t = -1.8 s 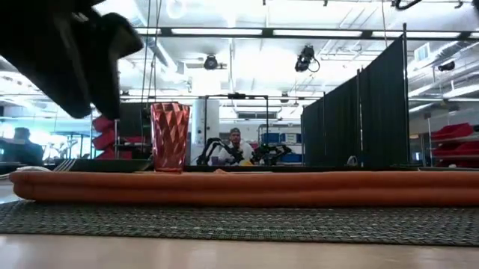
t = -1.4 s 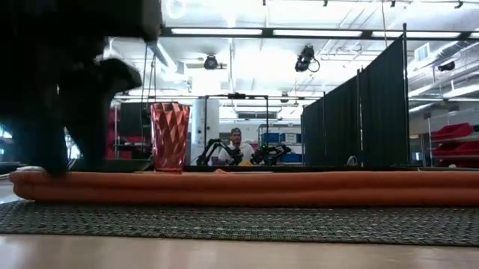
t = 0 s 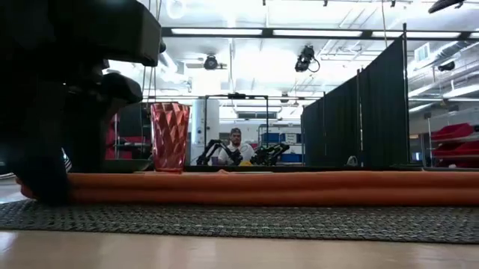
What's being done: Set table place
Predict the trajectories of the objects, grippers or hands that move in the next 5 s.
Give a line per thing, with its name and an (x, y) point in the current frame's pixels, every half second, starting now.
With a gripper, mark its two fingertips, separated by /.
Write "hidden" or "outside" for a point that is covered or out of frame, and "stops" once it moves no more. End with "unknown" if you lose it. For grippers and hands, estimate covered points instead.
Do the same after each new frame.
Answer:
orange cloth napkin: (290, 188) (299, 185) (294, 161) (299, 156) (306, 164) (307, 175) (307, 180) (307, 180) (308, 181) (323, 182) (329, 183)
grey woven placemat: (290, 206) (299, 200) (299, 200) (299, 200) (299, 200) (299, 200) (299, 200) (299, 200) (301, 200) (313, 202) (318, 202)
left gripper: (58, 205)/(90, 187) (75, 200)/(84, 194) (76, 142)/(84, 138) (117, 126)/(123, 122) (140, 144)/(146, 140) (141, 156)/(150, 152) (159, 129)/(174, 120) (194, 173)/(203, 168) (183, 179)/(196, 176) (204, 154)/(212, 151) (220, 156)/(228, 153)
right gripper: outside outside outside outside outside outside outside (430, 155)/(461, 157) (443, 177)/(458, 180) (453, 163)/(463, 166) (430, 163)/(445, 166)

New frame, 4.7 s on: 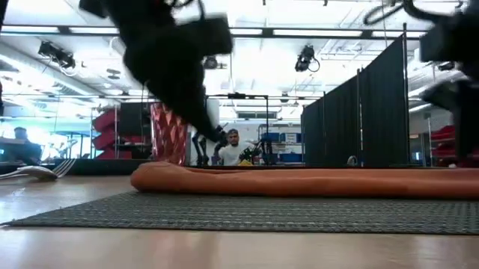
orange cloth napkin: (329, 182) (329, 183) (328, 184) (324, 183) (322, 183) (322, 183) (321, 182) (319, 180) (316, 179) (320, 173) (326, 156)
grey woven placemat: (318, 203) (318, 202) (317, 202) (313, 201) (311, 201) (311, 201) (310, 201) (306, 201) (302, 201) stops
left gripper: (215, 142)/(221, 139) (224, 165)/(233, 163) (252, 178)/(262, 176) (310, 176)/(317, 173) (354, 173)/(361, 169) (358, 182)/(364, 180) (358, 183)/(364, 181) (359, 182)/(365, 180) (357, 180)/(363, 178) (354, 181)/(360, 178) (339, 179)/(345, 176)
right gripper: (457, 155)/(466, 158) (412, 169)/(431, 171) (385, 176)/(410, 179) outside outside outside outside outside outside outside (370, 73)/(373, 65)

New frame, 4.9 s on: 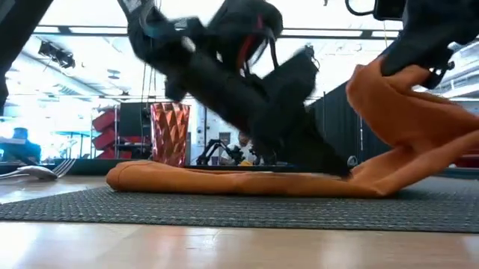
orange cloth napkin: (329, 157) (311, 153) (286, 155) (264, 160) (245, 165) (237, 170) (231, 173) stops
left gripper: (346, 178)/(352, 174) (310, 185)/(317, 182) (226, 158)/(233, 154) (199, 182)/(209, 176) (183, 169)/(192, 164) (157, 141)/(165, 137) (167, 109)/(172, 106) (180, 126)/(186, 121) (169, 146)/(180, 141) (156, 164)/(171, 160) (146, 162)/(171, 158)
right gripper: (380, 73)/(383, 65) (327, 70)/(332, 66) (275, 73)/(281, 72) (235, 81)/(240, 83) (198, 93)/(203, 97) (187, 99)/(192, 108) (191, 81)/(192, 109) (270, 145)/(268, 141) (272, 182)/(264, 176) stops

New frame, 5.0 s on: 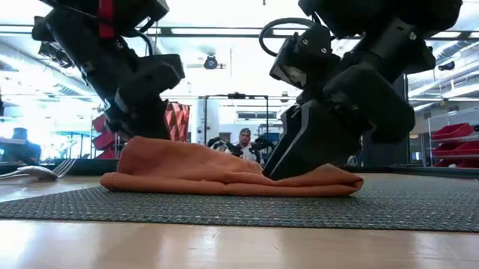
orange cloth napkin: (228, 173) (228, 173) (228, 173) (228, 173) (228, 173) (228, 173) (227, 172) (219, 171) (213, 170) stops
left gripper: (146, 162)/(171, 158) (159, 163)/(168, 160) (160, 157)/(168, 154) (161, 152)/(168, 148) (152, 155)/(159, 151) (143, 159)/(150, 154) (132, 162)/(140, 157) (116, 160)/(123, 156) (106, 130)/(115, 124) (113, 134)/(121, 129) (158, 84)/(166, 80)
right gripper: (272, 181)/(263, 174) (272, 182)/(263, 175) (272, 179)/(262, 171) (272, 176)/(261, 167) (272, 176)/(262, 168) (273, 177)/(263, 170) (274, 174)/(265, 167) (280, 157)/(269, 153) (288, 147)/(276, 144) (275, 152)/(266, 148) (264, 149)/(257, 147)

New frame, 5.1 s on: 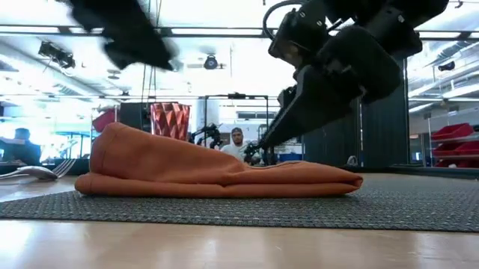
orange cloth napkin: (213, 171) (221, 175) (229, 179) (231, 182) (227, 183) (229, 182) (235, 182) (240, 182) (226, 180) (208, 178) (206, 178)
grey woven placemat: (296, 200) (298, 200) (301, 200) (302, 200) (300, 202) (302, 203) (305, 202) (307, 202) (306, 203) stops
left gripper: (168, 71)/(177, 66) (177, 100)/(185, 96) (185, 129)/(192, 125) (162, 184)/(175, 179) (175, 166)/(186, 161) (236, 155)/(245, 149) (314, 155)/(326, 148) (393, 155)/(407, 147) (370, 168)/(373, 159) (322, 183)/(310, 176) (239, 120)/(243, 116)
right gripper: (262, 148)/(255, 146) (255, 140)/(250, 137) (249, 132)/(245, 128) (266, 177)/(259, 173) (283, 162)/(276, 157) (317, 160)/(317, 157) (380, 173)/(390, 174) (443, 187)/(464, 191) (464, 191)/(478, 194) (474, 192)/(478, 194) (474, 192)/(478, 194)

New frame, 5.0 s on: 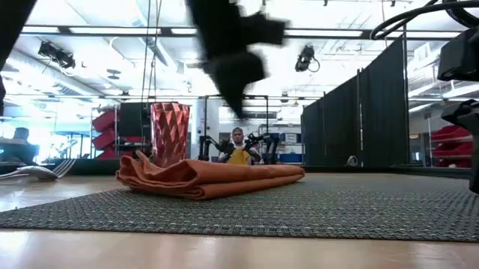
orange cloth napkin: (206, 178) (206, 178) (200, 179) (196, 180) (195, 181) (195, 182) (189, 180) (186, 180) (176, 180) (160, 180) (144, 181)
grey woven placemat: (303, 205) (303, 205) (301, 208) (299, 211) (299, 211) (299, 211) (294, 209) (291, 208) (285, 209) (277, 209) (269, 209)
left gripper: (239, 120)/(243, 116) (127, 171)/(140, 167) (110, 173)/(134, 170) (90, 174)/(123, 172) (62, 172)/(94, 170) (189, 58)/(200, 55) (278, 101)/(284, 97) (278, 166)/(283, 162) (259, 182)/(263, 179) (249, 185)/(253, 181) (238, 187)/(243, 184)
right gripper: (474, 192)/(478, 194) (474, 192)/(478, 194) (474, 192)/(478, 194) (473, 192)/(478, 194) (468, 192)/(478, 195) (466, 192)/(478, 195) (457, 191)/(478, 195) stops

